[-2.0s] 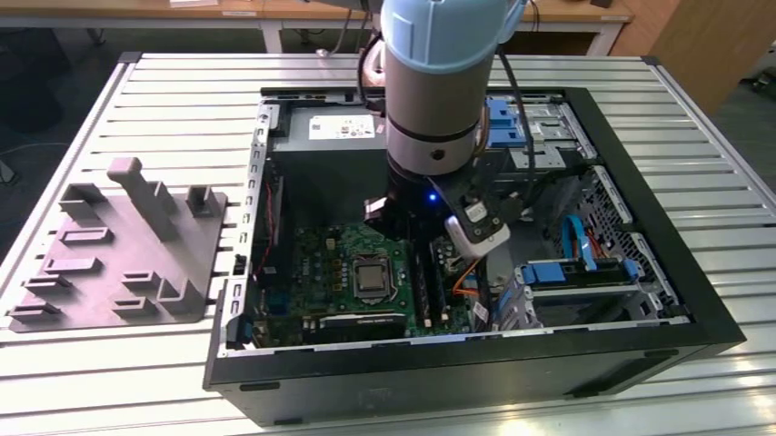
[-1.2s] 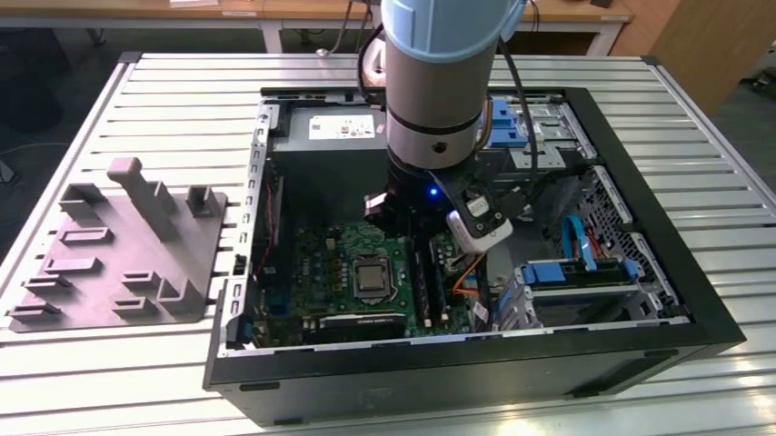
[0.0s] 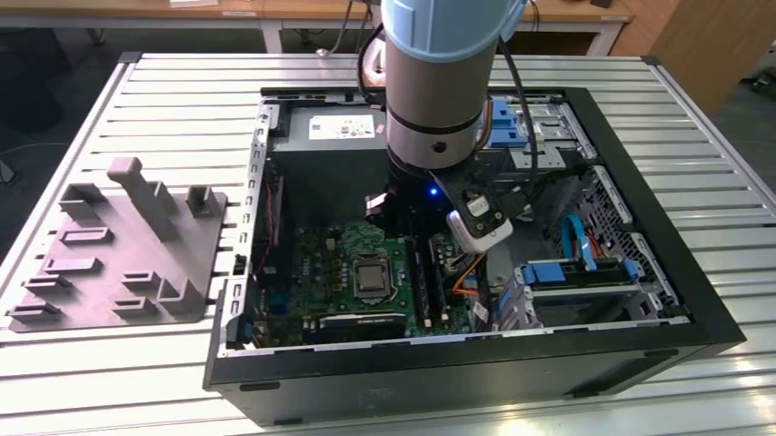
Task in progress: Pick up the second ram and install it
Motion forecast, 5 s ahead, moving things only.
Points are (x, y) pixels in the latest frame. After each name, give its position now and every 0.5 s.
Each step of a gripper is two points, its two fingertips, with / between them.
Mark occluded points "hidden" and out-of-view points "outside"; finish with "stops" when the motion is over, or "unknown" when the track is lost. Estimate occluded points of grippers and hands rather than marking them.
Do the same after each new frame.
gripper: (423, 250)/(423, 250) (423, 250)/(423, 250) (423, 249)/(423, 249) (422, 243)/(422, 243) (421, 240)/(421, 240) (421, 240)/(421, 240) (421, 236)/(421, 236) stops

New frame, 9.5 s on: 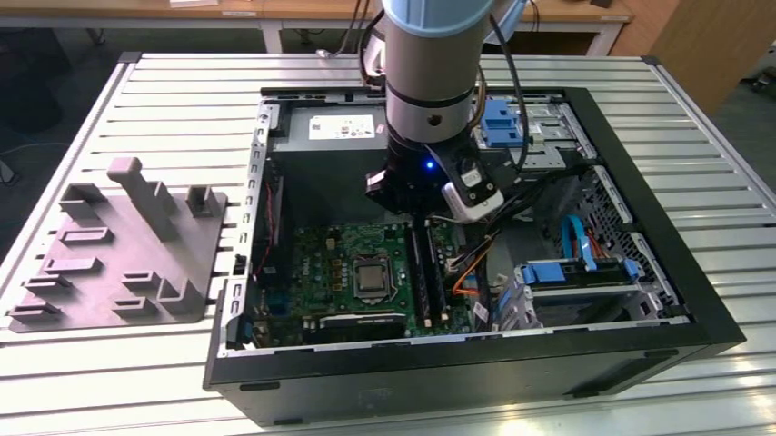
gripper: (421, 228)/(421, 228) (421, 230)/(421, 230) (421, 234)/(421, 234) (422, 239)/(422, 239) (423, 246)/(423, 246) (424, 252)/(424, 252) (425, 257)/(425, 257) (426, 264)/(426, 264) (427, 269)/(426, 269) stops

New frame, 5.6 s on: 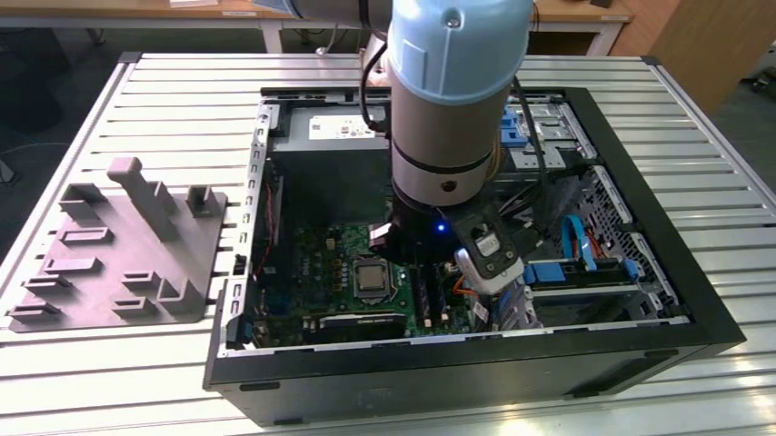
gripper: (428, 276)/(428, 276) (429, 282)/(428, 282) (430, 289)/(430, 289) (431, 294)/(431, 294) stops

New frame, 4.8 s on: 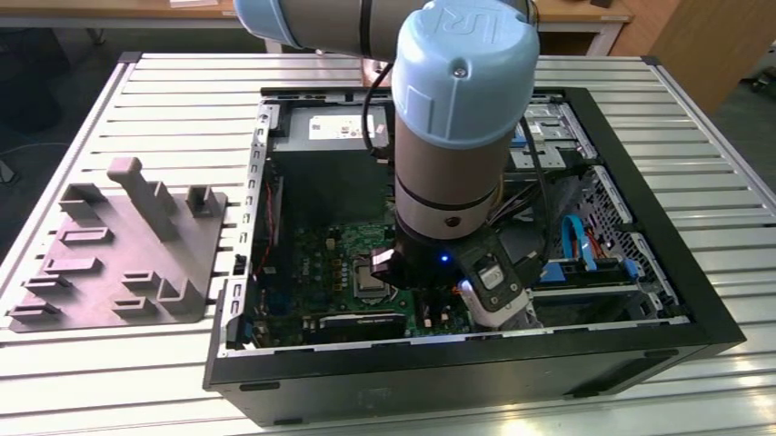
gripper: (430, 299)/(430, 299) (430, 299)/(430, 299) (430, 299)/(430, 299) (430, 300)/(430, 300) (430, 299)/(430, 299) (432, 294)/(432, 294) (432, 292)/(432, 292) (432, 288)/(432, 288) (430, 280)/(430, 280) (429, 269)/(429, 270) (428, 261)/(428, 261)

